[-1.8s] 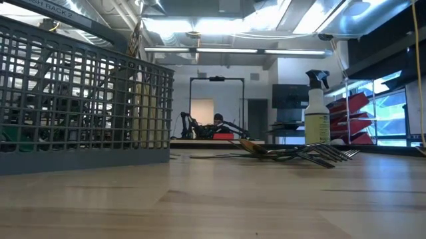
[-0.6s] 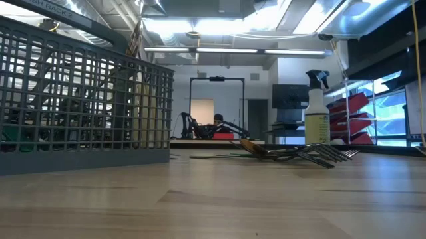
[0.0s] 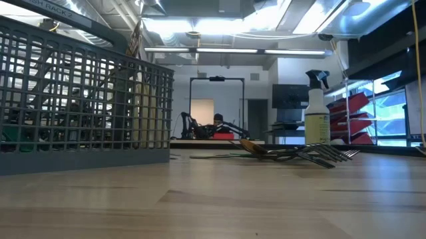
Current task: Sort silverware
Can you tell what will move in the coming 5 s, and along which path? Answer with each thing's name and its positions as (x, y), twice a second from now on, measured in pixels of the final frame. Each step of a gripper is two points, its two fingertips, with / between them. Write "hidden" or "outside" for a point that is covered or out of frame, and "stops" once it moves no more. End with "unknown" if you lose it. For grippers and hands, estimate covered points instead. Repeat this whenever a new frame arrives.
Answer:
green-handled gold spoon: hidden hidden hidden hidden hidden hidden hidden (144, 17) (150, 12) hidden (81, 21)

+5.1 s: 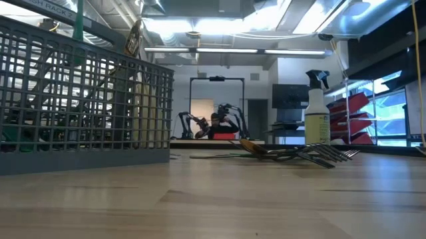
green-handled gold spoon: (79, 30) (87, 48) (77, 58) (66, 70) (72, 78) (81, 83) (90, 87) (94, 89) stops
robot's left gripper: outside outside (107, 2)/(107, 2) (103, 15)/(103, 15) (112, 18)/(106, 21) (121, 20)/(110, 25) (134, 14)/(124, 19) outside outside outside outside
robot's right gripper: outside outside outside outside outside outside outside outside outside/(275, 23) (289, 45)/(288, 56) (291, 94)/(300, 91)

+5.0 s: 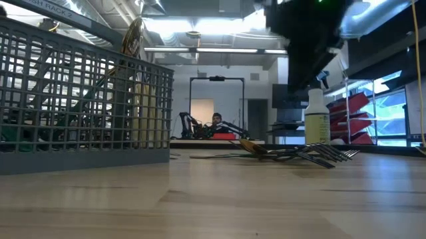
table knife: (298, 151) (298, 151) (298, 151) (298, 151) (298, 151) (301, 152) (307, 152) (313, 151) (308, 136) (288, 84) (264, 48)
metal fork: (311, 155) (311, 155) (311, 155) (311, 155) (311, 155) (313, 155) (318, 155) (325, 155) stops
green-handled gold spoon: (258, 155) (258, 155) (258, 155) (258, 155) (258, 155) (258, 155) (266, 154) (279, 154) (284, 154) stops
robot's right gripper: (291, 94)/(300, 91) (270, 128)/(286, 127) (277, 129)/(297, 129) (284, 139)/(306, 140) (284, 146)/(305, 148) (287, 150)/(308, 152) (294, 158)/(306, 158) (302, 157)/(303, 157) (291, 141)/(291, 141) (268, 88)/(268, 88) (218, 23)/(218, 23)

